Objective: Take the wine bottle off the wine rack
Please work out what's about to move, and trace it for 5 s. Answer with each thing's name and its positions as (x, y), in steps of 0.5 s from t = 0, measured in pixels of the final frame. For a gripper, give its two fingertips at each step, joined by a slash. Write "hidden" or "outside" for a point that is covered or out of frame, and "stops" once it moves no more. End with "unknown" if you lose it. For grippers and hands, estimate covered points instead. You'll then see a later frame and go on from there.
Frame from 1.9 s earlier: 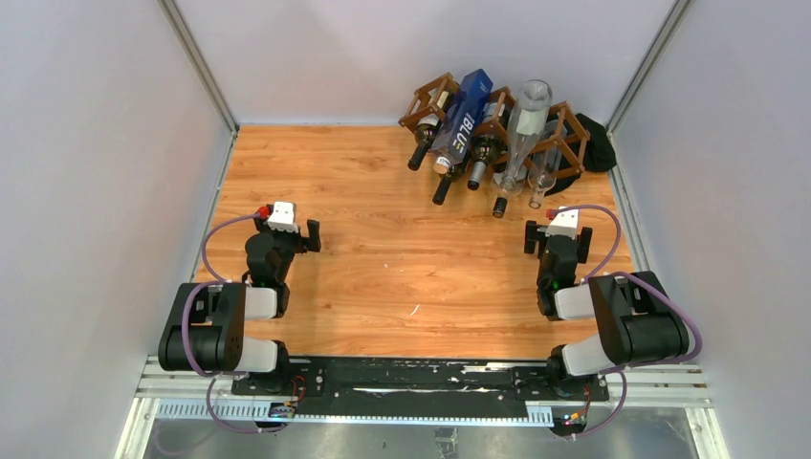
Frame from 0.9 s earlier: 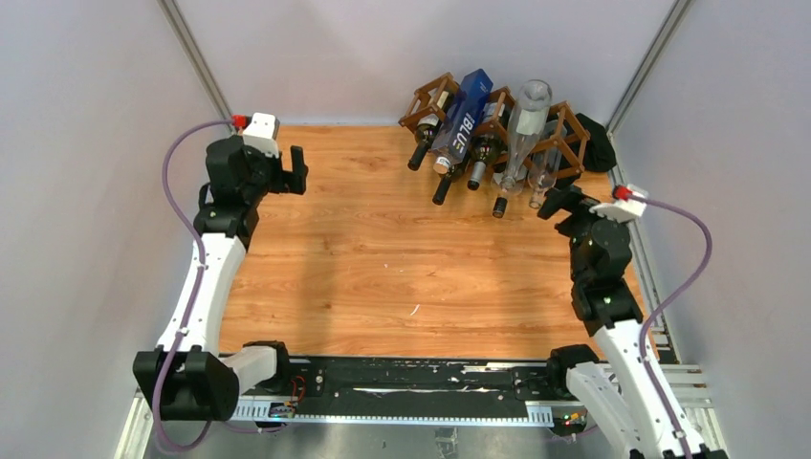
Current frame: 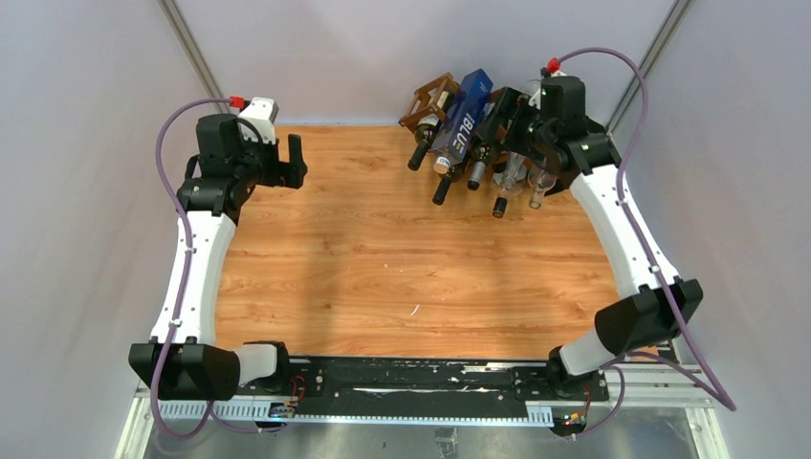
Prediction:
blue square glass bottle: (463, 119) (463, 119) (463, 119) (461, 118) (460, 125) (459, 142) (423, 184) (390, 214) (372, 231) (364, 244) (360, 235)
robot's left gripper: (267, 160)/(306, 167) (271, 166)/(309, 172) (277, 170)/(313, 177) (281, 173)/(317, 181) (308, 172)/(340, 187) (337, 172)/(361, 202) (351, 172)/(360, 218) (367, 197)/(367, 243) (374, 210)/(372, 254) (371, 223)/(371, 254) (366, 228)/(374, 257)
robot's right gripper: (478, 130)/(512, 142) (459, 125)/(492, 142) (447, 124)/(472, 140) (445, 124)/(467, 138) (446, 132)/(470, 143) (447, 150)/(470, 159) (419, 185)/(441, 191) (387, 222)/(408, 223) (365, 238)/(385, 236) (360, 242)/(383, 239) (401, 190)/(423, 186)

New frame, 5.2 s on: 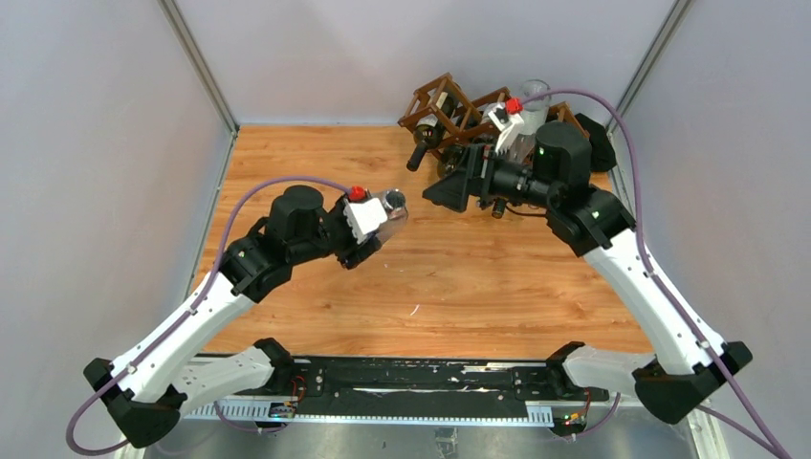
blue square glass bottle: (359, 226) (380, 203) (375, 196) (376, 198) (378, 204) (377, 204) (374, 189) (373, 156) (378, 132) (373, 132) (369, 132)
robot's left gripper: (370, 216)/(383, 243) (375, 188)/(393, 207) (373, 188)/(392, 204) (362, 173)/(393, 191) (357, 164)/(388, 180) (364, 185)/(391, 200) (369, 177)/(390, 187) (357, 122)/(377, 129) (371, 111)/(389, 120) (366, 107)/(384, 118) (362, 115)/(380, 125)
robot's right gripper: (423, 193)/(446, 185) (420, 238)/(438, 220) (370, 241)/(395, 213) (366, 232)/(388, 213) (373, 238)/(395, 219) (372, 239)/(393, 219) (363, 236)/(392, 212) (391, 212)/(425, 194) (449, 160)/(487, 158) (475, 153)/(513, 156) (484, 152)/(522, 159)

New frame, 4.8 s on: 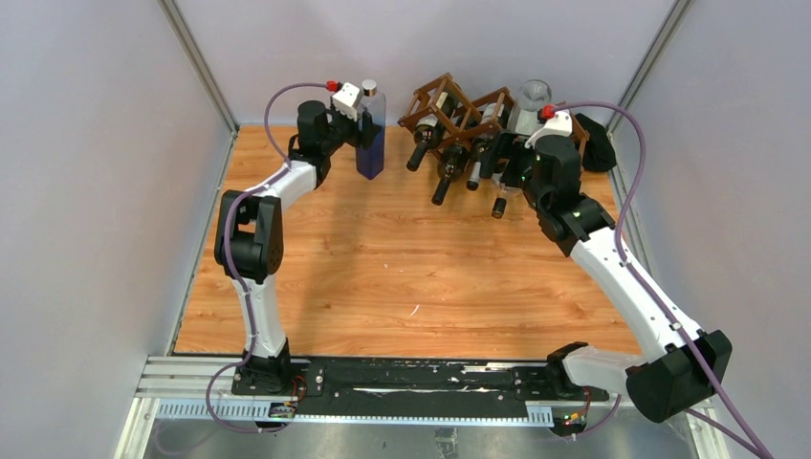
clear glass wine bottle: (525, 131) (525, 131) (525, 131) (525, 131) (525, 132) (521, 145) (478, 145) (393, 194) (364, 233) (348, 247) (341, 252)
robot's left gripper: (363, 115)/(381, 125) (350, 108)/(376, 121) (331, 92)/(362, 108) (290, 120)/(325, 132) (284, 152)/(319, 167) (298, 166)/(328, 185) (305, 165)/(329, 196) (327, 200)/(332, 245) (354, 217)/(351, 257) (365, 231)/(358, 270) (361, 233)/(358, 268)
robot's right gripper: (483, 153)/(521, 159) (491, 157)/(529, 165) (500, 150)/(533, 160) (495, 161)/(523, 171) (505, 164)/(517, 169) (503, 183)/(516, 189) (467, 188)/(479, 192) (403, 236)/(414, 235) (385, 276)/(396, 273) (371, 289)/(382, 285) (364, 289)/(383, 279)

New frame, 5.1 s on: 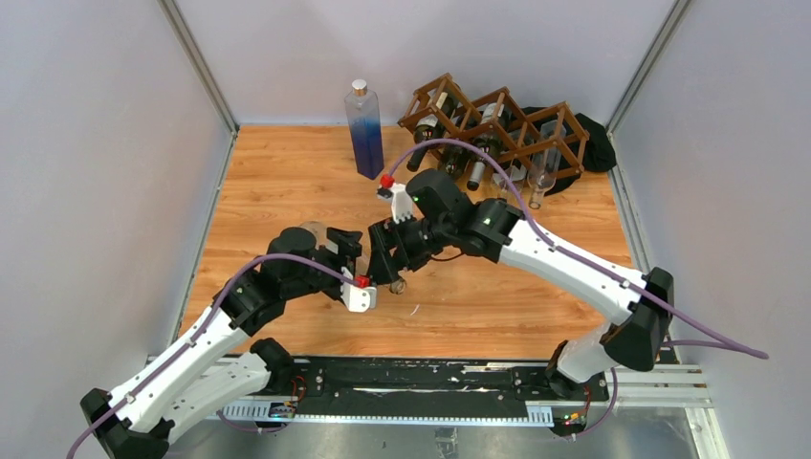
clear glass wine bottle: (340, 252) (333, 248) (352, 218) (362, 219) (366, 217) (363, 217) (367, 231) (371, 232) (348, 194) (317, 168) (315, 156)
robot's left gripper: (360, 234)/(359, 269) (355, 220)/(365, 257) (368, 193)/(388, 231) (377, 203)/(393, 232) (385, 201)/(397, 231) (379, 197)/(392, 228) (371, 180)/(386, 209) (376, 184)/(383, 195) (350, 152)/(358, 159) (310, 119)/(321, 125) (308, 118)/(319, 122)
robot's right gripper: (365, 284)/(388, 271) (410, 226)/(433, 214) (407, 250)/(425, 234) (377, 270)/(383, 235) (351, 274)/(356, 239) (349, 274)/(352, 241) (367, 290)/(374, 257) (372, 289)/(381, 254) (384, 279)/(401, 247) (395, 282)/(415, 253) (402, 229)/(438, 214)

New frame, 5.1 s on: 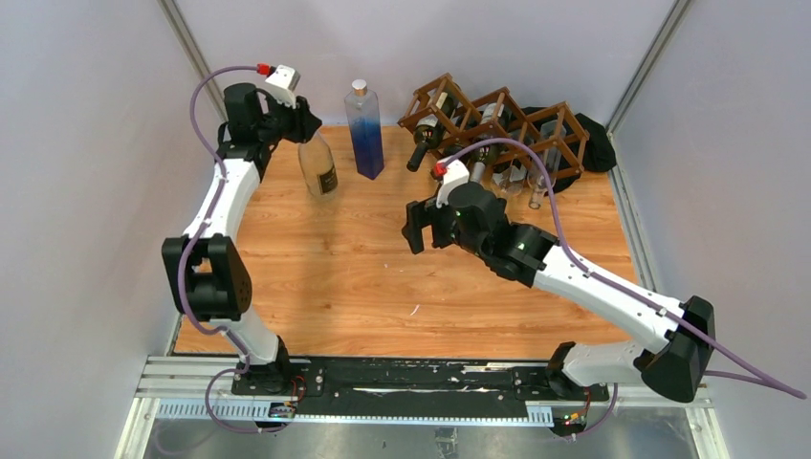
dark wine bottle with cream label: (431, 126) (431, 126) (431, 126) (431, 126) (430, 128) (428, 137) (423, 159) (419, 178) (416, 191) (405, 217) (384, 236)
robot's left gripper: (309, 115)/(320, 120) (313, 109)/(324, 113) (308, 97)/(327, 105) (290, 87)/(323, 102) (286, 130)/(318, 151) (295, 159)/(323, 182) (296, 158)/(324, 182) (301, 161)/(327, 187) (321, 171)/(342, 203) (357, 212)/(355, 256) (381, 230)/(374, 269)
robot's right gripper: (404, 228)/(440, 214) (424, 178)/(456, 178) (414, 158)/(442, 166) (409, 156)/(431, 167) (413, 153)/(419, 157) (409, 159)/(417, 165) (405, 190)/(414, 196) (406, 213)/(415, 218) (411, 222)/(420, 225) (416, 263)/(426, 264) (406, 278)/(415, 277)

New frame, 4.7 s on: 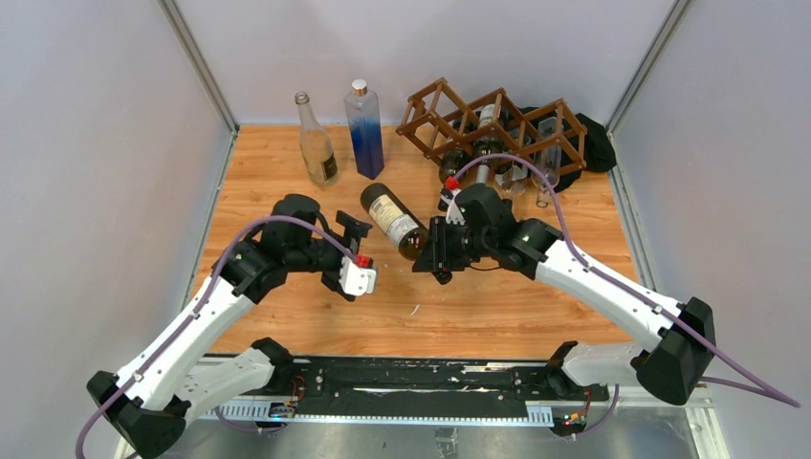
dark wine bottle with cream label: (400, 227) (376, 240) (364, 245) (358, 245) (353, 217) (356, 199) (357, 193) (357, 195) (355, 200) (354, 211) (352, 203)
robot's left gripper: (372, 227)/(364, 269) (382, 229)/(376, 267) (381, 227)/(377, 258) (380, 227)/(378, 260) (360, 192)/(380, 221) (361, 176)/(381, 185) (374, 177)/(385, 192) (378, 180)/(384, 196) (373, 177)/(381, 200) (364, 160)/(373, 176) (361, 159)/(366, 165)
robot's right gripper: (414, 268)/(423, 268) (399, 280)/(408, 279) (383, 283)/(392, 282) (382, 271)/(402, 266) (426, 245)/(449, 236) (401, 244)/(421, 231) (365, 238)/(374, 222) (346, 245)/(343, 229) (347, 255)/(349, 235) (353, 268)/(359, 245) (355, 267)/(363, 241)

